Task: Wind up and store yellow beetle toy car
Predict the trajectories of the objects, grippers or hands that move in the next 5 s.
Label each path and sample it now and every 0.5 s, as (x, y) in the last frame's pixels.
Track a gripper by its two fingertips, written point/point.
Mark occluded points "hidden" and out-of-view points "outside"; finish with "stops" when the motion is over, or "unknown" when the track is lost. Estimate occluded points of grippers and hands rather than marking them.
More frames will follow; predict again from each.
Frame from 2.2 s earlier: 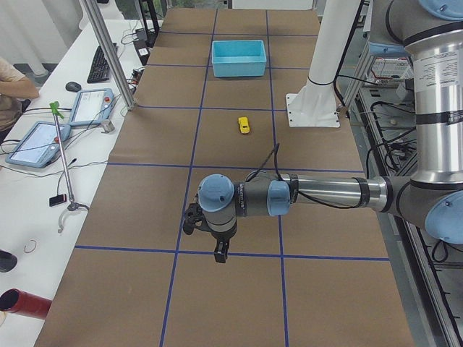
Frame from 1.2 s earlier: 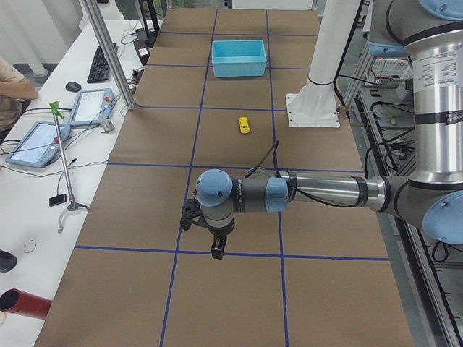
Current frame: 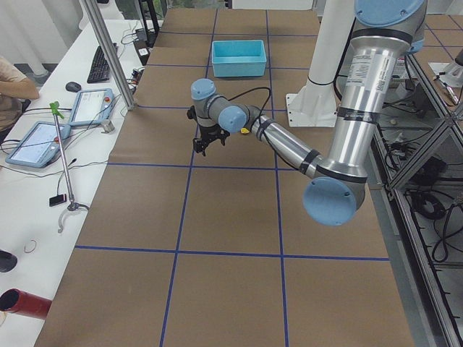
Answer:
robot's left gripper: (205, 154)/(223, 145) (218, 124)/(235, 120) (220, 115)/(237, 115) (219, 112)/(236, 112) (228, 113)/(245, 113) (233, 117)/(249, 117) (234, 118)/(250, 118) (234, 120)/(249, 119) (234, 122)/(248, 122) (238, 123)/(247, 123) (235, 117)/(244, 116)

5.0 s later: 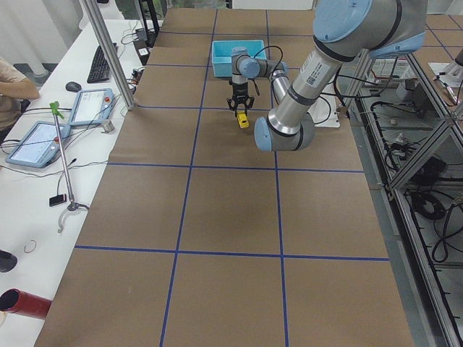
yellow beetle toy car: (242, 120) (222, 124) (213, 137) (207, 149) (208, 156) (208, 159) (208, 162) (208, 165) (208, 168) (208, 171) (210, 173)
robot's left gripper: (235, 117)/(244, 116) (213, 121)/(223, 121) (202, 137)/(212, 138) (204, 147)/(214, 148) (205, 152)/(214, 153) (204, 152)/(214, 153) (204, 156)/(214, 158) (205, 159)/(215, 161) (204, 162)/(214, 164) (204, 166)/(214, 167) (206, 168)/(216, 169)

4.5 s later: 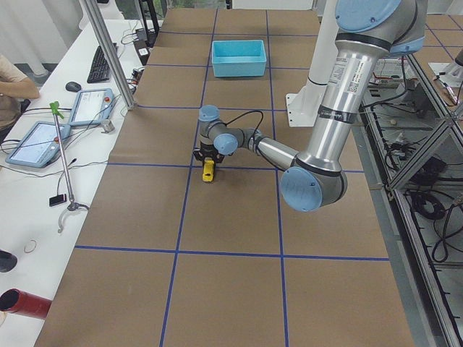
yellow beetle toy car: (208, 171) (210, 173) (211, 176) (211, 177) (212, 180) (213, 183) (214, 186) (214, 188) (215, 191) (217, 164) (222, 116)
robot's left gripper: (204, 165)/(214, 167) (206, 168)/(216, 169) (207, 171)/(217, 172) (207, 173)/(217, 173) (208, 175)/(218, 176) (209, 178)/(219, 178) (210, 180)/(220, 181) (210, 183)/(220, 184) (211, 186)/(221, 187) (207, 185)/(224, 187) (206, 185)/(225, 187)

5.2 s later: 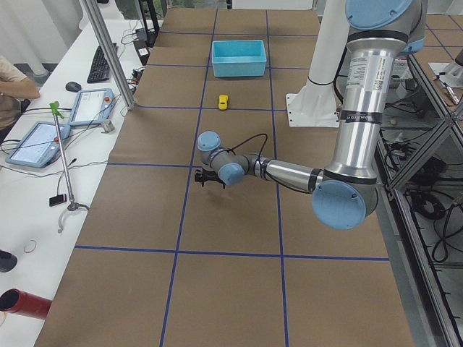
yellow beetle toy car: (223, 102) (226, 85) stops
robot's left gripper: (205, 185)/(224, 187) (200, 188)/(219, 188) (186, 192)/(206, 187) (177, 215)/(193, 197) (205, 233)/(209, 209) (216, 235)/(218, 209) (217, 234)/(219, 208) (219, 236)/(220, 210) (220, 240)/(221, 214) (219, 242)/(220, 216) (218, 244)/(218, 218)
robot's right gripper: (230, 9)/(231, 4) (230, 9)/(231, 4) (230, 9)/(231, 4) (230, 9)/(231, 4) (227, 11)/(226, 5) (223, 12)/(219, 7) (226, 24)/(216, 20) (226, 36)/(212, 32) (227, 48)/(212, 46) (235, 62)/(221, 60) (242, 74)/(228, 74)

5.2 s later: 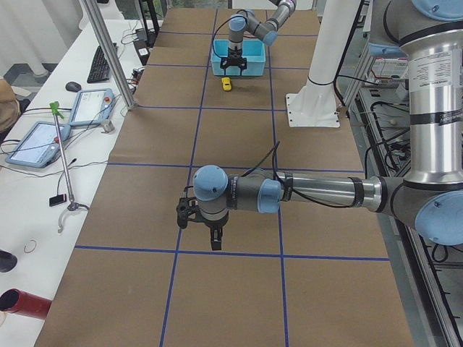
yellow beetle toy car: (226, 84) (226, 84) (226, 84) (226, 84) (226, 83) (225, 83) (222, 72) (219, 57) (226, 54) (233, 52) (236, 54)
robot's right gripper: (241, 75)/(227, 75) (234, 76)/(220, 75) (233, 80)/(218, 79) (235, 82)/(220, 82) (234, 83)/(220, 83) (230, 85)/(223, 85) (227, 80)/(220, 80) (223, 54)/(215, 54) (233, 41)/(226, 42) (238, 52)/(231, 52) (243, 62)/(237, 63)

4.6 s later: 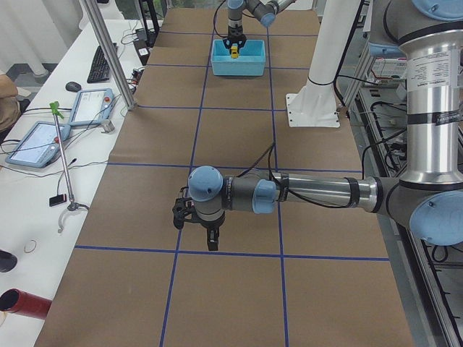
yellow beetle toy car: (234, 51) (237, 55) (239, 58) (240, 61) hidden hidden hidden hidden hidden hidden hidden
robot's right gripper: (239, 55)/(232, 56) (244, 62)/(238, 63) (246, 63)/(238, 64) (247, 57)/(233, 58) (239, 35)/(225, 33) (229, 12)/(219, 5) (232, 6)/(229, 0) (234, 11)/(231, 6) (232, 8)/(230, 2) stops

